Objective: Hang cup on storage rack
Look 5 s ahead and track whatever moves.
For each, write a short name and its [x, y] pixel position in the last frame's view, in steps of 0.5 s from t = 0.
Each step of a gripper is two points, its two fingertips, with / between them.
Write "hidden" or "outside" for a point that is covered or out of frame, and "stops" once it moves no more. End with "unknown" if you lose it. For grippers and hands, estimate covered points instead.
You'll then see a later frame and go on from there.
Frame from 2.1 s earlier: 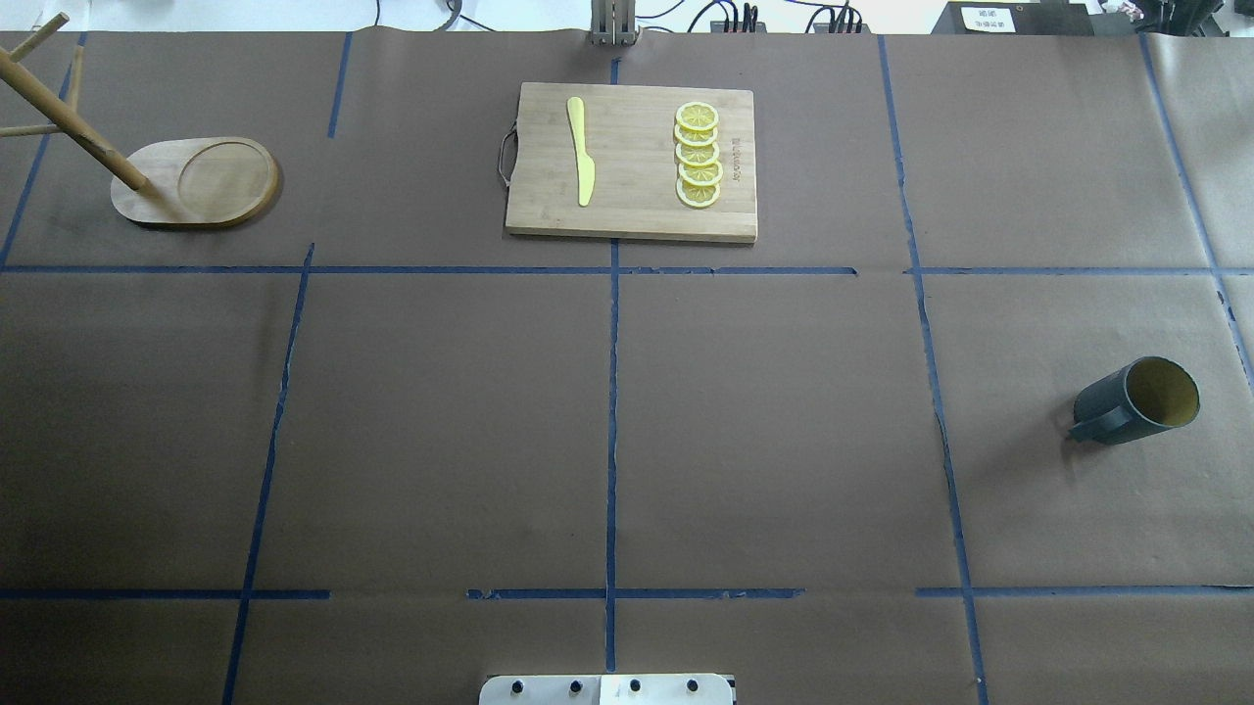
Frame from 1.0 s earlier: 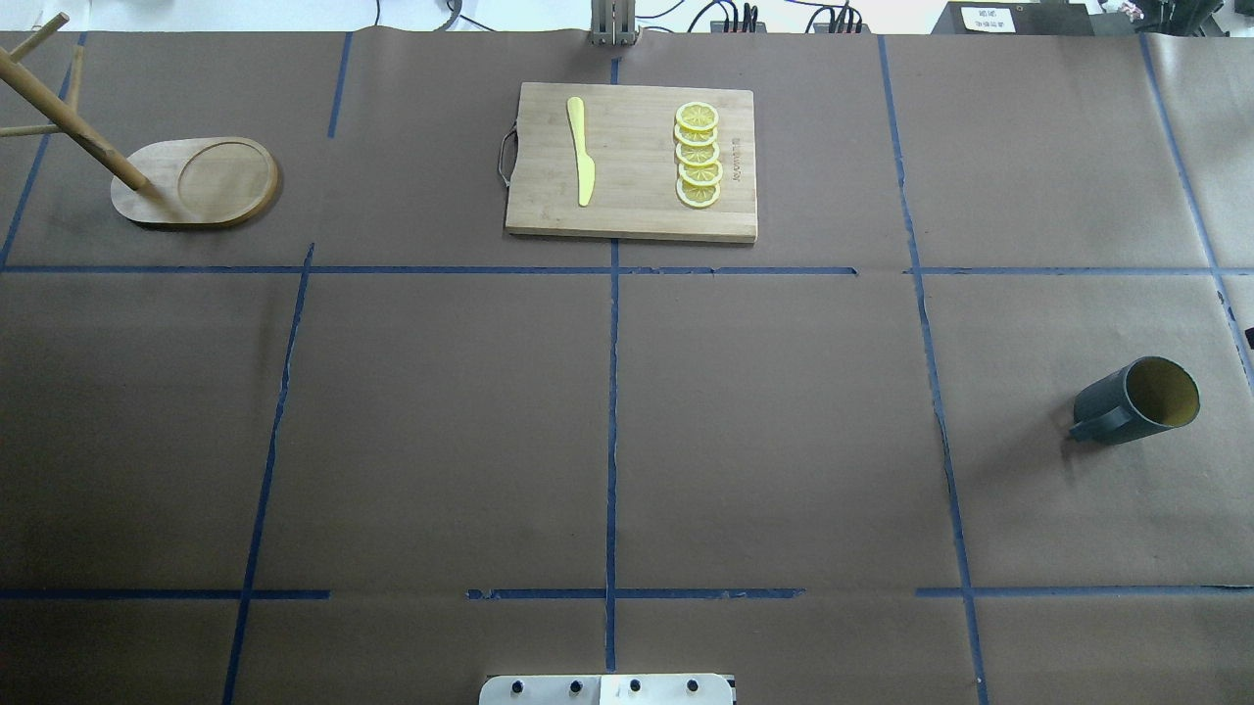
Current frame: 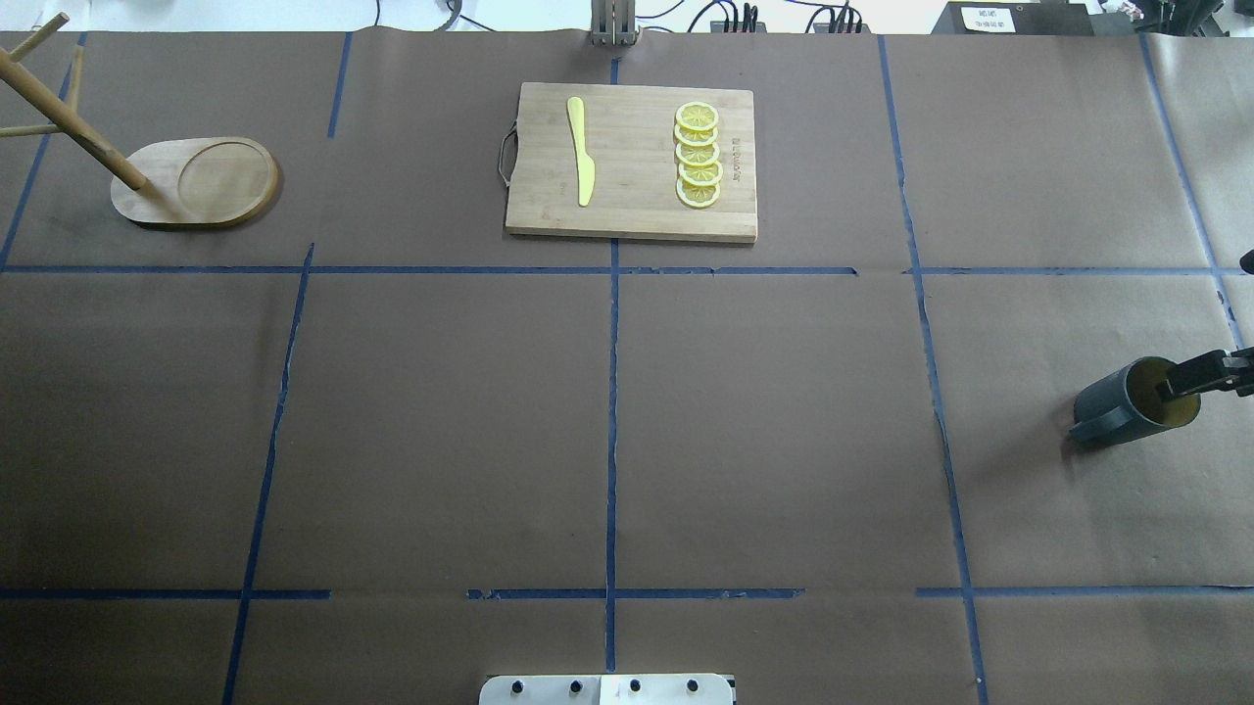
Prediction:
dark teal cup: [1134, 401] [1134, 401] [1131, 398] [1116, 393] [1036, 379] [850, 333] [709, 340] [624, 361] [596, 382] stops
robot's right gripper: [1158, 395]/[1229, 389] [1149, 410]/[1217, 403] [1135, 398]/[1176, 395] [1147, 394]/[1151, 394] [1059, 378]/[1062, 378] [864, 320]/[867, 319] [730, 328]/[733, 327] [640, 345]/[643, 343] [623, 370]/[627, 367] [602, 380]/[635, 359] [604, 343]/[679, 309]

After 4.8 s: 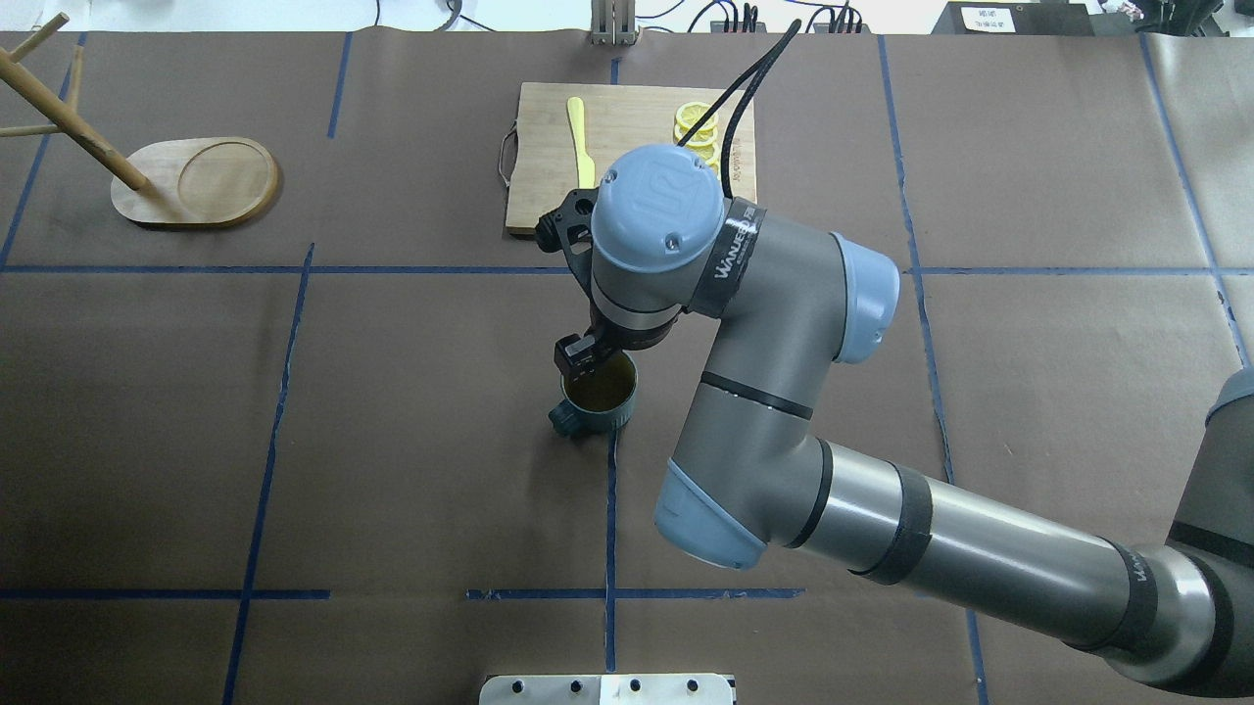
robot's left gripper: outside outside outside outside outside outside outside outside [148, 285]/[181, 331] [322, 320]/[346, 379] [452, 380]/[482, 443]
robot's right gripper: [590, 367]/[653, 330] [698, 289]/[776, 269] [939, 234]/[1011, 215] [1213, 264]/outside outside outside outside outside outside outside outside

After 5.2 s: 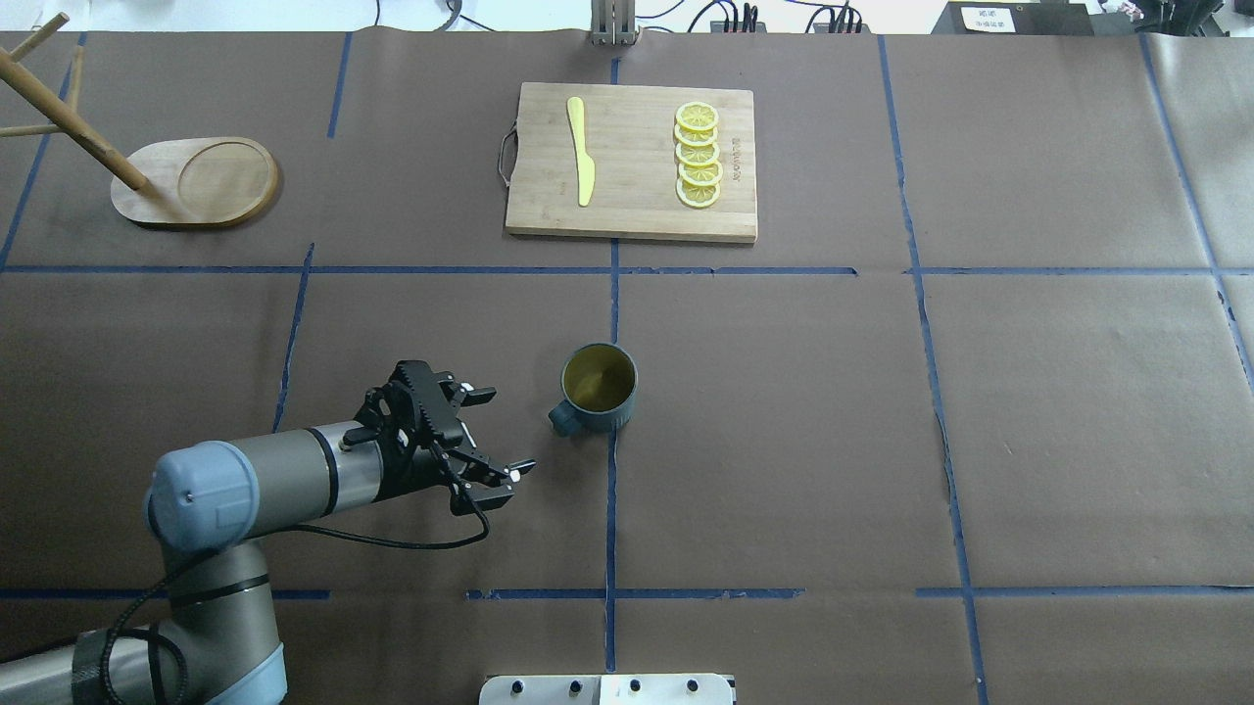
dark teal cup: [596, 390] [598, 390] [599, 390] [601, 390] [582, 334] [561, 272] [534, 205] [451, 100] hidden [153, 6] [114, 12]
robot's left gripper: [490, 397]/[524, 461] [544, 399]/[582, 461] [549, 404]/[586, 460] [563, 415]/[593, 455] [584, 424]/[594, 436] [586, 372]/[597, 381] [538, 263]/[548, 266] [442, 111]/[442, 98] outside outside outside

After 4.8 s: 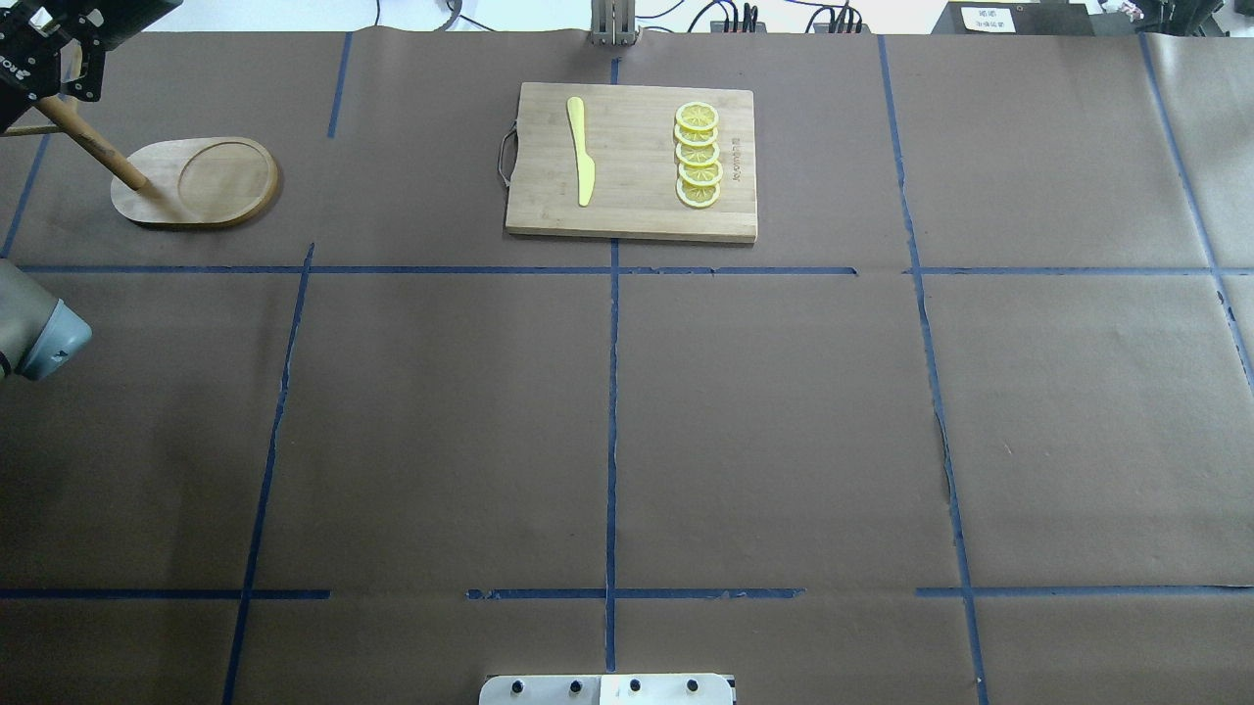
dark teal cup: [122, 10] [102, 17] [80, 30] [65, 40] stops
robot's left gripper: outside outside [65, 22]/[46, 5] [50, 39]/[30, 22] [66, 67]/[4, 14] [54, 91]/outside outside outside outside/[11, 238] outside outside

